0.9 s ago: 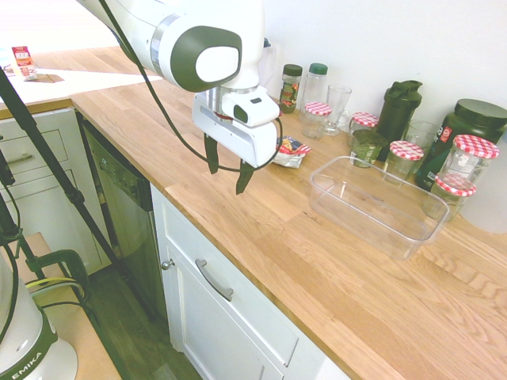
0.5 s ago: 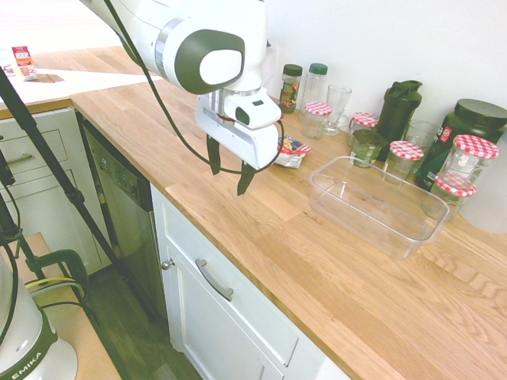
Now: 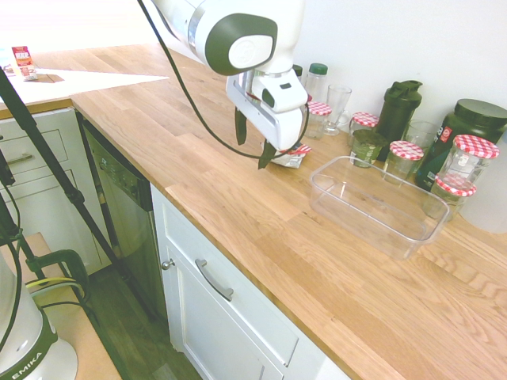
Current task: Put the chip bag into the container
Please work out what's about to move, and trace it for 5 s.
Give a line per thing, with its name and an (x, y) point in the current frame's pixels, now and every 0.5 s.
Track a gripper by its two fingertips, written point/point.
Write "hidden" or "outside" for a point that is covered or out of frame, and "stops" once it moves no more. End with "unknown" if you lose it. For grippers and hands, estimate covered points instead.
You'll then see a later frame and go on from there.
red and white chip bag: (286, 152) (286, 152) (286, 152) (286, 152) (286, 152) (283, 150) (286, 149) (294, 124) (323, 137) (358, 160) (385, 185)
gripper: (264, 161)/(245, 139) (266, 152)/(249, 130) (271, 155)/(255, 134) (278, 162)/(263, 140) (285, 161)/(273, 144) (283, 156)/(275, 146) (281, 152)/(280, 151) (288, 119)/(288, 119) (319, 117)/(319, 117) (361, 150)/(361, 150) (390, 182)/(390, 182)

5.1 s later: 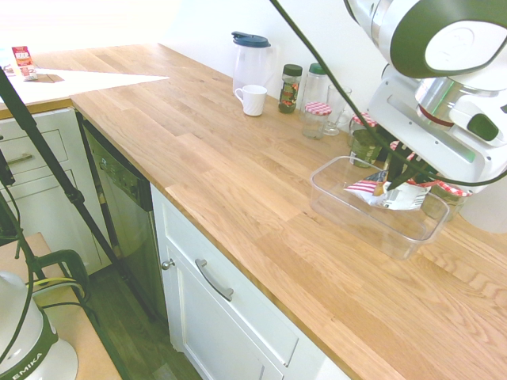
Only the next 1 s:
red and white chip bag: (389, 192) (387, 199) (383, 208)
gripper: (392, 186)/(392, 186) (391, 195)/(391, 195) (385, 201)/(385, 201)

